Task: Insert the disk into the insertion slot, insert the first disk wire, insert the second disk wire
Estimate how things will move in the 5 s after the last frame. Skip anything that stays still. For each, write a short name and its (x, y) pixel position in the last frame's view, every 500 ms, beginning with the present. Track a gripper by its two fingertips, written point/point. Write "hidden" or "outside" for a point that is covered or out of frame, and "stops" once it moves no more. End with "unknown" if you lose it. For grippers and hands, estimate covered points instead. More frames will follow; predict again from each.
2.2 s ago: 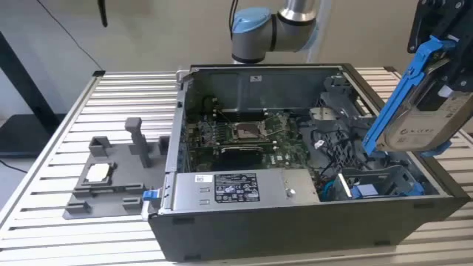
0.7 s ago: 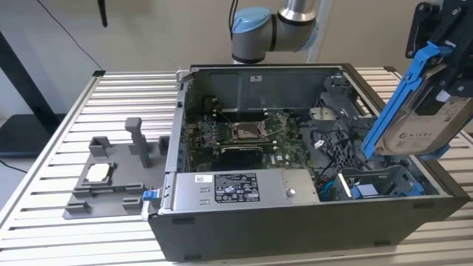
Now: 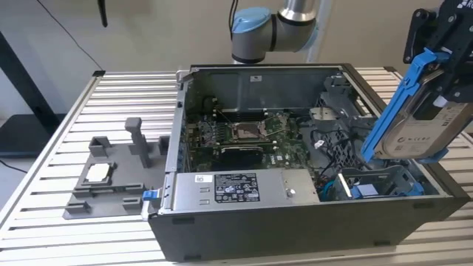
hard disk in blue caddy: (427, 112) (425, 114) (424, 117) (422, 119) (420, 121) (419, 124) (417, 127) (416, 129) (414, 131) (412, 134) (411, 136)
gripper: (408, 106)/(420, 118) (406, 109)/(418, 121) (405, 111)/(416, 122) (404, 112)/(415, 124) (402, 115)/(413, 127) (400, 118)/(410, 129) (398, 121)/(408, 133) (396, 123)/(407, 135) (395, 125)/(405, 137) (393, 127)/(404, 139) (392, 129)/(402, 141)

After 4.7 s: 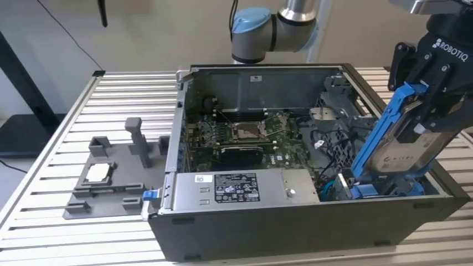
hard disk in blue caddy: (412, 134) (410, 136) (409, 138) (409, 139) (408, 140) (407, 141) (405, 141) (404, 142) (402, 143) (400, 144) (399, 145)
gripper: (393, 128)/(403, 140) (391, 130)/(401, 142) (390, 132)/(400, 144) (389, 133)/(399, 145) (388, 134)/(398, 146) (387, 135)/(397, 147) (386, 135)/(395, 147) (384, 135)/(393, 146) (382, 136)/(391, 147) (380, 137)/(390, 148) (378, 138)/(387, 149)

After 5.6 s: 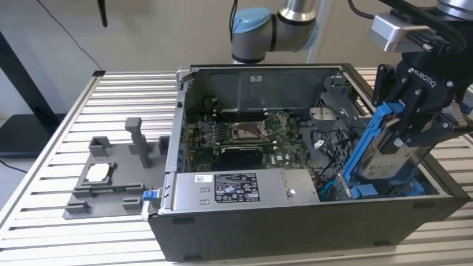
hard disk in blue caddy: (397, 147) (395, 150) (393, 155) (390, 160) (389, 162) (388, 164) (388, 164) (382, 174) (368, 197) (365, 202) (365, 202)
gripper: (376, 140)/(385, 151) (374, 143)/(383, 154) (372, 147)/(380, 158) (369, 150)/(377, 162) (368, 153)/(375, 164) stops

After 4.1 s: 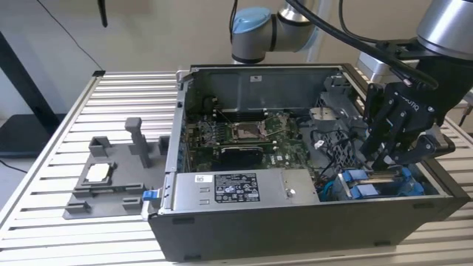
gripper: (366, 152)/(377, 167) (366, 152)/(377, 167) (366, 152)/(377, 167) (368, 151)/(378, 166) (373, 151)/(384, 166) (375, 148)/(387, 163) (379, 145)/(390, 160) (383, 144)/(395, 158) (386, 141)/(399, 155) (386, 137)/(398, 152) (388, 134)/(400, 148)

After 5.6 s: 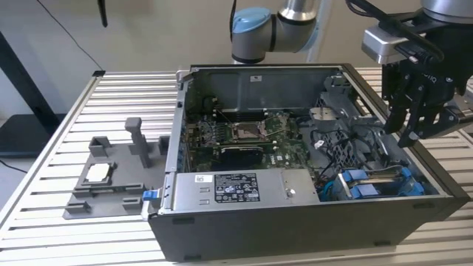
gripper: (390, 130)/(403, 144) (391, 130)/(403, 144) (390, 128)/(403, 142) (387, 127)/(399, 140) (385, 127)/(397, 140) stops

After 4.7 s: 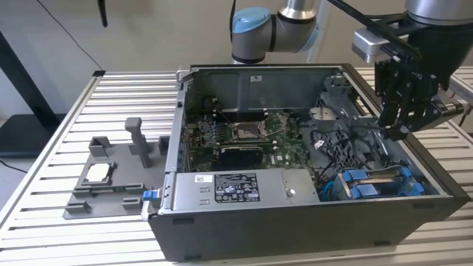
gripper: (383, 125)/(395, 138) (383, 125)/(395, 138) (385, 128)/(392, 135) (386, 128)/(391, 134) (387, 129)/(390, 133) (387, 129)/(390, 133) (387, 129)/(390, 133) (387, 130)/(391, 134) (387, 132)/(391, 136) stops

